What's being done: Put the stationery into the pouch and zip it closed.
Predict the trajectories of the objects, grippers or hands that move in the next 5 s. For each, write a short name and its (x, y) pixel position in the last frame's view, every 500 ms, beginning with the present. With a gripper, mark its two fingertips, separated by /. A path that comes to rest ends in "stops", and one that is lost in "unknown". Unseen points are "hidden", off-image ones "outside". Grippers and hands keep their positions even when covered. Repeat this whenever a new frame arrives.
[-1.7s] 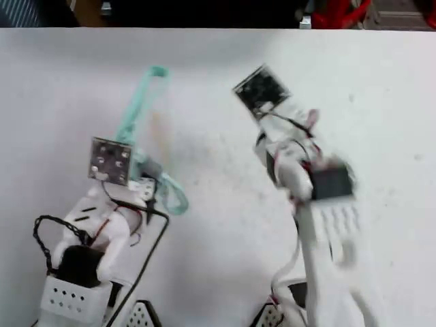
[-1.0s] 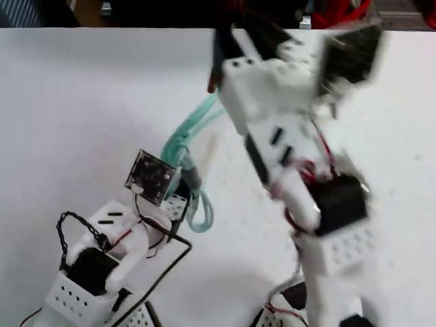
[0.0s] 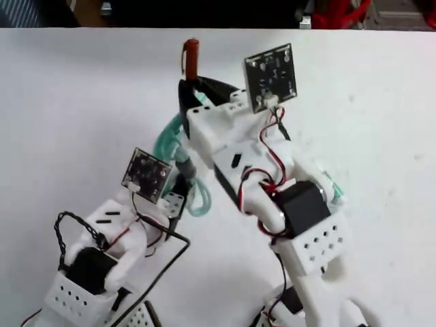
red pen: (190, 87) (192, 113) (193, 138) (195, 147) (195, 146) (196, 145) (196, 145) (196, 145) (196, 145) hidden hidden
green and white glue stick: (325, 183) (325, 183) (325, 183) (325, 183) (324, 183) (318, 181) (298, 102) (248, 68) (191, 52) (189, 73) (188, 97)
left gripper: (177, 170)/(182, 172) (174, 169)/(179, 170) (171, 167)/(176, 168) (170, 165)/(175, 167) (171, 163)/(175, 165) (171, 163)/(176, 164) (171, 163)/(176, 164) (171, 163)/(176, 164) (171, 163)/(176, 164) (162, 159)/(184, 171) (154, 155)/(192, 176)
right gripper: (184, 80)/(198, 77) (247, 102)/(263, 100) (310, 124)/(328, 124) (327, 158)/(347, 151) (318, 183)/(333, 173) (311, 184)/(325, 175) (289, 102)/(306, 97) (237, 68)/(256, 62) (178, 50)/(200, 43) (176, 76)/(199, 70) (178, 94)/(207, 89)

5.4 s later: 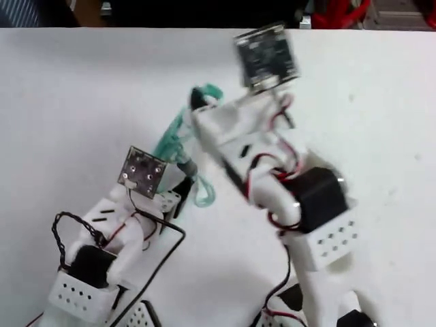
clear pouch with teal zipper: (185, 146) (179, 145) (173, 145) (171, 148) (186, 153) (201, 155) (202, 154) (200, 153) (199, 153) stops
green and white glue stick: (191, 126) hidden hidden (170, 124) hidden (218, 131) hidden hidden hidden hidden hidden
left gripper: (154, 155)/(192, 176) (151, 155)/(190, 175) (149, 154)/(187, 174) (157, 159)/(182, 172) (175, 170)/(184, 175) (184, 175)/(190, 178) stops
right gripper: (196, 88)/(244, 78) (184, 97)/(221, 88) (173, 106)/(199, 97) (172, 121)/(201, 102) (187, 128)/(216, 108) (211, 138)/(235, 119) (212, 132)/(234, 117) (205, 125)/(222, 117) (203, 126)/(217, 120) (200, 126)/(215, 121) (199, 126)/(214, 120)

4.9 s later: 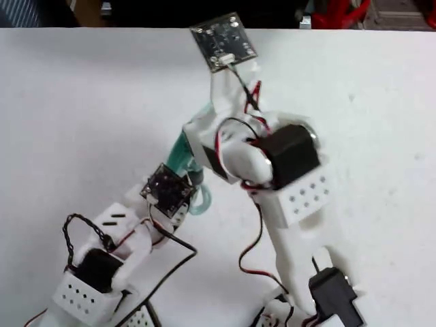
clear pouch with teal zipper: (195, 151) (200, 150) (191, 142) (186, 138) (191, 139) (191, 139) (190, 139) (188, 139) (186, 138) (184, 138) (189, 139)
light blue eraser: hidden hidden (313, 201) hidden hidden hidden (213, 78) (200, 86) (193, 98) (187, 111) hidden
left gripper: (183, 172)/(188, 176) (185, 174)/(191, 178) (178, 172)/(186, 175) (174, 169)/(184, 175) (171, 167)/(188, 177) (166, 165)/(192, 178) (162, 162)/(193, 179) stops
right gripper: (192, 128)/(208, 122) (225, 117)/(238, 111) (294, 159)/(310, 150) (302, 198)/(317, 187) (300, 179)/(312, 171) (256, 112)/(273, 107) (199, 71)/(223, 67) (187, 80)/(208, 76) (180, 94)/(201, 88) (173, 108)/(194, 100) (187, 116)/(222, 94)

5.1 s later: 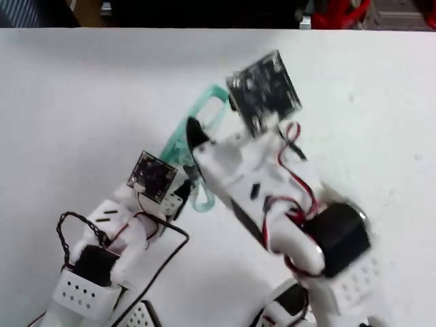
clear pouch with teal zipper: (191, 139) (191, 139) (184, 138) (182, 145) (182, 150) (184, 148) (185, 149) (185, 149) (182, 149) (179, 149) (185, 149)
left gripper: (162, 162)/(193, 179) (162, 162)/(193, 179) (162, 162)/(192, 179) (157, 156)/(191, 172) (162, 150)/(187, 161) (174, 150)/(181, 153) (175, 153)/(181, 156) (174, 153)/(181, 156) (171, 154)/(178, 157) (168, 155)/(175, 158) (173, 155)/(180, 158)
right gripper: (191, 117)/(230, 92) (182, 168)/(215, 138) (169, 166)/(188, 149) (181, 159)/(193, 147) (189, 154)/(200, 142) (205, 128)/(215, 120) (219, 121)/(236, 107) (189, 161)/(223, 128) (171, 158)/(197, 132) (171, 152)/(181, 141) (188, 139)/(198, 128)

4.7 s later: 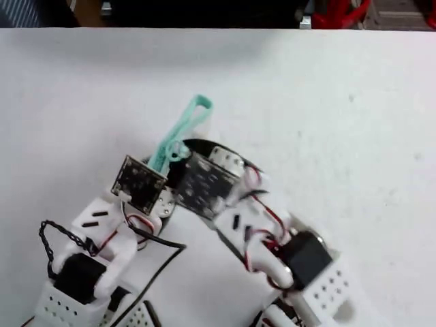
clear pouch with teal zipper: (181, 149) (188, 149) (189, 143) (194, 139) (198, 138) (203, 139) (207, 141) (207, 144) (206, 144) (205, 142) (203, 140)
left gripper: (169, 156)/(176, 159) (176, 154)/(183, 157) (173, 154)/(181, 157) (176, 148)/(184, 150) (178, 148)/(187, 150) (179, 157)/(189, 159) (176, 166)/(186, 168) (174, 171)/(183, 174) stops
right gripper: (172, 153)/(183, 141) (199, 129)/(208, 119) (202, 99)/(211, 89) (213, 106)/(222, 98) (217, 109)/(228, 101) (227, 97)/(238, 88) (255, 81)/(264, 74) (271, 84)/(289, 71) (262, 98)/(291, 70) (228, 108)/(248, 67) (194, 117)/(205, 64)

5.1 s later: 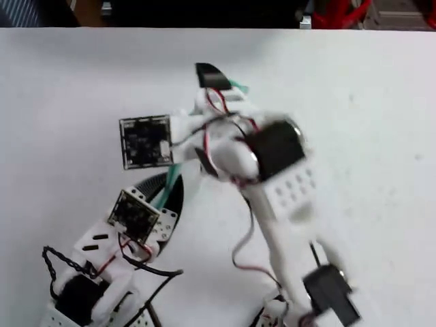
clear pouch with teal zipper: (203, 140) (197, 128) (200, 125) (214, 134) (218, 153) (218, 170) (222, 153) (226, 147) stops
red pen: hidden hidden hidden hidden hidden (205, 185) (208, 171) (210, 159) stops
green and white glue stick: hidden hidden hidden hidden hidden (186, 176) (191, 160) (195, 148) stops
light blue eraser: hidden hidden hidden hidden hidden (234, 181) (235, 168) (236, 160) stops
orange pencil: hidden hidden hidden (208, 151) (206, 168) (204, 189) (207, 177) (210, 166) stops
left gripper: (172, 171)/(181, 174) (152, 163)/(174, 168) (137, 155)/(168, 161) (128, 149)/(161, 151) (125, 147)/(159, 148) (125, 147)/(159, 148) (125, 147)/(158, 148) (125, 146)/(154, 148) (93, 155)/(97, 157) (59, 175)/(64, 176) (65, 193)/(69, 194)
right gripper: (187, 119)/(196, 63) (200, 130)/(206, 101) (216, 140)/(221, 128) (238, 151)/(241, 139) (255, 163)/(257, 151) (266, 169)/(268, 156) (268, 151)/(273, 134) (266, 140)/(281, 119) (266, 111)/(279, 108) (327, 203)/(337, 199) (338, 240)/(347, 237)

